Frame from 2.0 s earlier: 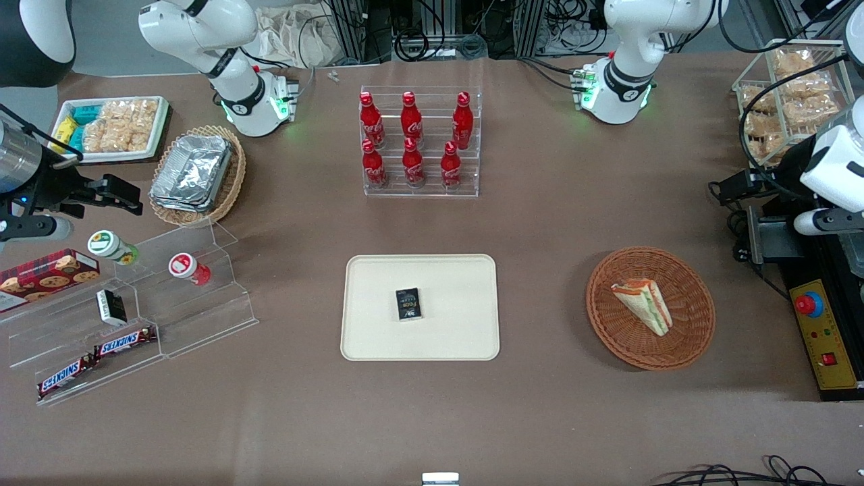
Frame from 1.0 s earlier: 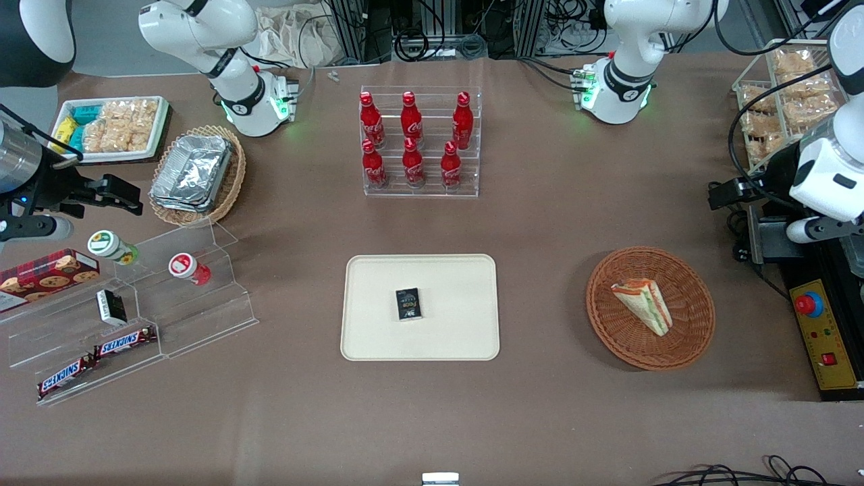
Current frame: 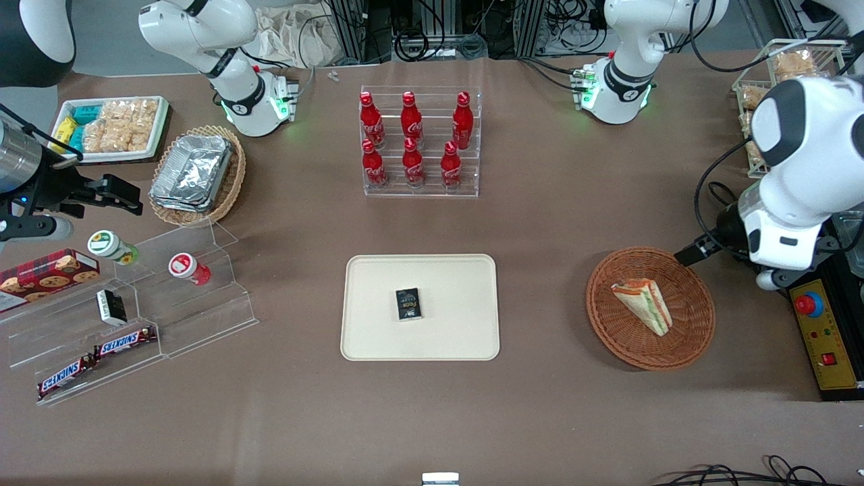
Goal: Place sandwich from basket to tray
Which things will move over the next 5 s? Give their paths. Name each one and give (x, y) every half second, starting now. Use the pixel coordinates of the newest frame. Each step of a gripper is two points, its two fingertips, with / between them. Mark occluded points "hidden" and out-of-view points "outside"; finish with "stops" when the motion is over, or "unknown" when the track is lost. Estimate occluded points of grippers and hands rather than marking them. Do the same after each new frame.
wrapped triangular sandwich: (644, 304) (644, 304) (644, 304) (644, 304) (644, 304) (644, 304) (645, 304) (648, 306) (658, 300) (626, 303) (581, 309)
gripper: (685, 266)/(719, 242) (654, 293)/(684, 268) (645, 306)/(674, 282) (638, 310)/(666, 286) (635, 311)/(661, 287) (633, 312)/(659, 289) (639, 307)/(650, 297) (645, 307)/(650, 302) (658, 299)/(664, 295) (625, 301)/(632, 299) (575, 300)/(583, 300)

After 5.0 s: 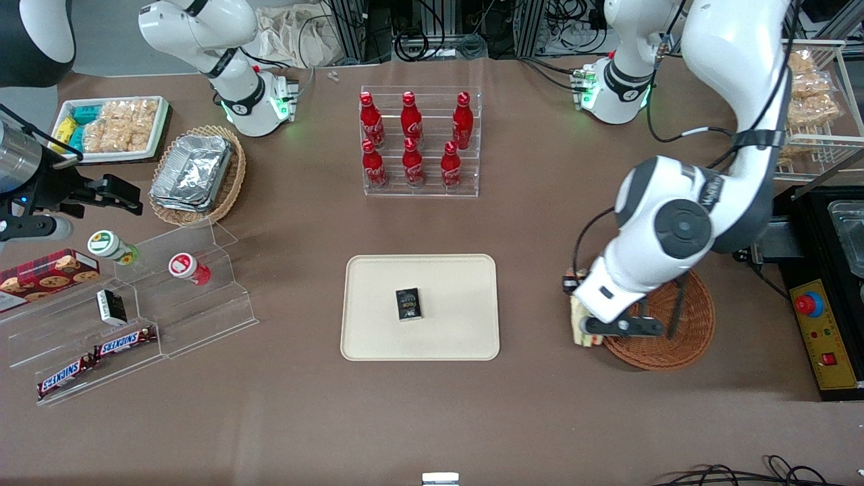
wrapped triangular sandwich: (585, 309) (517, 297) hidden hidden hidden hidden hidden (481, 302) stops
gripper: (579, 301)/(587, 301) (515, 288)/(522, 289) (480, 296)/(487, 296) (476, 297)/(482, 297) (478, 298)/(484, 298) (470, 297)/(496, 300) (466, 301)/(504, 305) (512, 306)/(557, 307) (576, 296)/(626, 296) (639, 278)/(691, 274) (685, 227)/(739, 223)

